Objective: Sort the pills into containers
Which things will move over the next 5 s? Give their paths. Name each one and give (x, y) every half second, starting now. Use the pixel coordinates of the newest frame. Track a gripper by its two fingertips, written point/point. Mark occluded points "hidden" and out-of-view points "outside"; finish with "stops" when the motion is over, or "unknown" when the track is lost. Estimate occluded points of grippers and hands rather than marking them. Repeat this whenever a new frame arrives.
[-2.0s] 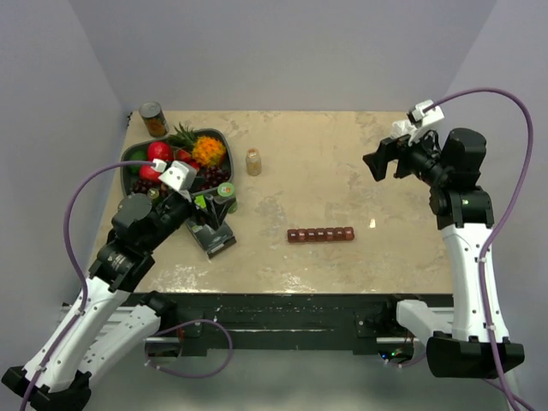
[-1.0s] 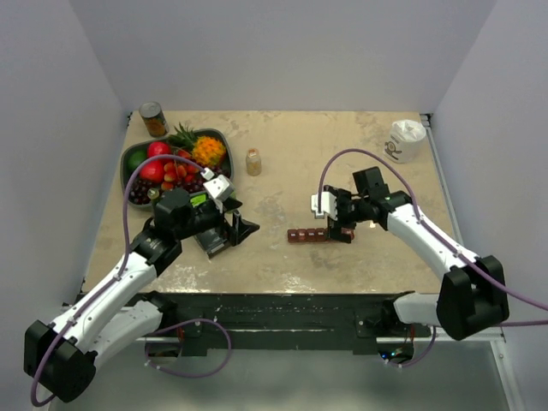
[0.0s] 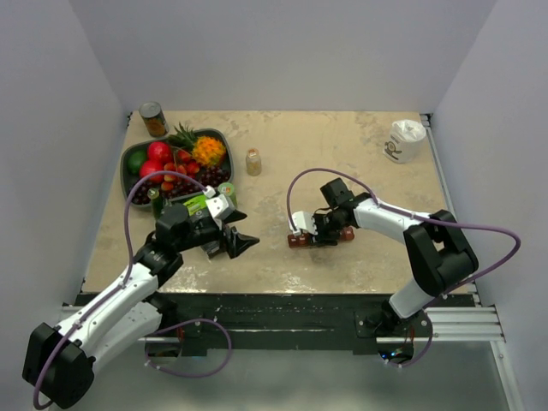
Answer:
robot's left gripper: (247, 216)/(259, 238) (268, 232)/(273, 259) (285, 235)/(288, 262) (287, 233)/(291, 254) (293, 239)/(294, 248) (291, 233)/(295, 253) (292, 234)/(296, 251) (291, 231)/(296, 252) (289, 236)/(293, 249) stops

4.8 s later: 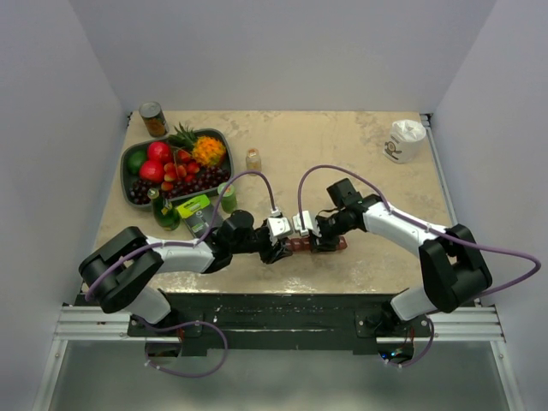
robot's left gripper: (288, 239)/(292, 252) (287, 241)/(292, 252) (286, 239)/(291, 248) (278, 235)/(287, 242) (279, 232)/(289, 236) (276, 232)/(288, 232) (274, 212)/(288, 216) (249, 184)/(270, 195) (232, 155)/(258, 163) (244, 150)/(261, 156) (250, 151)/(261, 154)
robot's right gripper: (312, 250)/(309, 238) (310, 250)/(307, 238) (310, 248)/(307, 236) (311, 247)/(308, 235) (311, 248)/(309, 236) (312, 249)/(309, 237) (313, 248)/(311, 237) (317, 247)/(315, 222) (312, 204)/(322, 175) (318, 214)/(328, 191) (318, 215)/(328, 191)

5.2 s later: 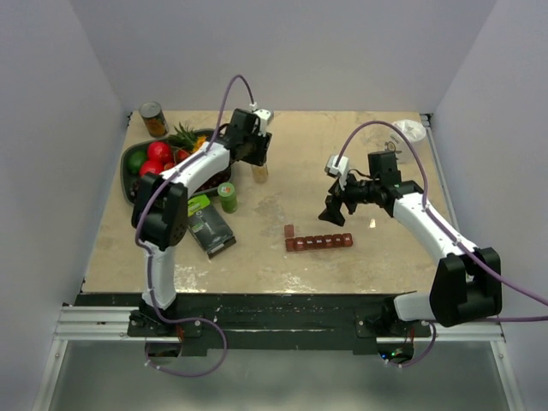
clear pill bottle: (259, 170) (292, 204) (300, 207) (302, 208) (303, 218) (303, 228) (304, 226) (305, 221) (303, 212) (304, 215) (306, 220)
small gold bottle cap: hidden hidden hidden (293, 203) (293, 213) (292, 224) (295, 220) (297, 214) (294, 208) (294, 211) (295, 217)
robot's left gripper: (255, 155)/(266, 159) (289, 188)/(297, 194) (292, 193)/(300, 197) (288, 193)/(297, 201) (272, 205)/(275, 233) (293, 207)/(290, 236) (296, 219)/(295, 228) (292, 214)/(298, 217) (280, 212)/(289, 214) (247, 196)/(261, 206) (228, 180)/(248, 200)
robot's right gripper: (319, 217)/(328, 192) (307, 209)/(314, 182) (294, 228)/(295, 202) (298, 224)/(299, 209) (302, 235)/(300, 219) (302, 244)/(298, 227) (302, 243)/(299, 227) (302, 237)/(302, 222) (299, 230)/(300, 214) (305, 229)/(306, 214) (308, 236)/(307, 220)

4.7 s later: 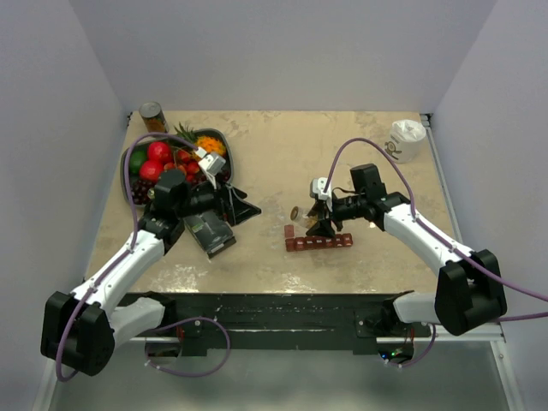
clear pill bottle: (305, 218) (306, 222) (308, 226) (309, 228) (309, 230) (310, 230) (309, 228) stops
small gold bottle cap: (295, 213) (296, 219) (297, 223) (297, 225) (298, 226) (299, 227) (299, 223) stops
robot's left gripper: (246, 195)/(260, 209) (225, 175)/(245, 199) (267, 206)/(272, 237) (299, 216)/(297, 244) (301, 220)/(301, 235) (299, 223)/(304, 234) (292, 225)/(304, 226) (265, 205)/(282, 221) (265, 196)/(275, 229) (294, 205)/(296, 237) (303, 215)/(303, 231)
robot's right gripper: (306, 232)/(307, 216) (310, 238)/(308, 221) stops

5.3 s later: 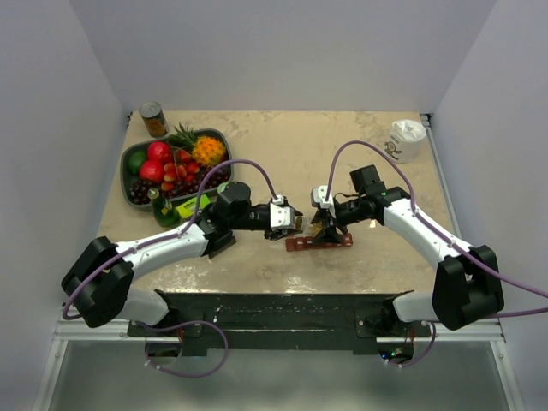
robot's left gripper: (303, 216)/(303, 231) (298, 219)/(304, 223) (288, 216)/(302, 219) (260, 201)/(271, 233) (270, 197)/(276, 231) (281, 200)/(283, 234) (295, 203)/(294, 235) (301, 214)/(300, 229) (300, 217)/(303, 229) (298, 222)/(304, 223) (290, 219)/(296, 220)

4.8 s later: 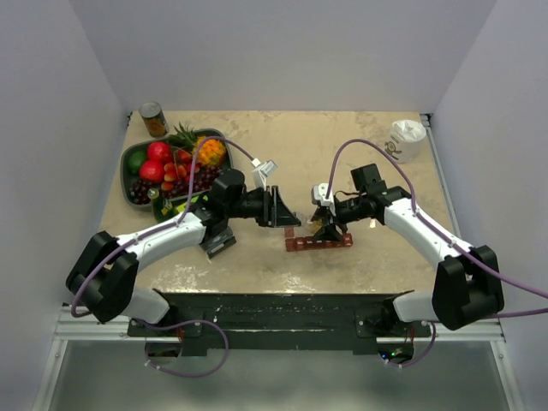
clear pill bottle: (311, 223) (312, 223) (313, 222) (313, 222) (315, 215) (318, 203) (319, 185) (322, 177) (332, 158) (354, 118) (385, 83)
small gold bottle cap: (294, 218) hidden hidden hidden hidden (252, 247) stops
robot's left gripper: (294, 221)/(300, 222) (266, 228)/(275, 231) (243, 242)/(254, 245) (242, 242)/(258, 247) (241, 231)/(258, 238) (233, 206)/(256, 218) (229, 199)/(254, 214) (229, 200)/(254, 215) (229, 199)/(254, 215) (225, 198)/(251, 214) (225, 197)/(251, 213)
robot's right gripper: (312, 237)/(311, 221) (313, 236)/(312, 220) (314, 235)/(313, 219) (315, 234)/(314, 219) (316, 233)/(316, 217) (317, 221)/(319, 205) (318, 201)/(321, 185) (321, 194)/(326, 178) (324, 188)/(330, 173) (342, 136)/(353, 121) (355, 91)/(366, 77)

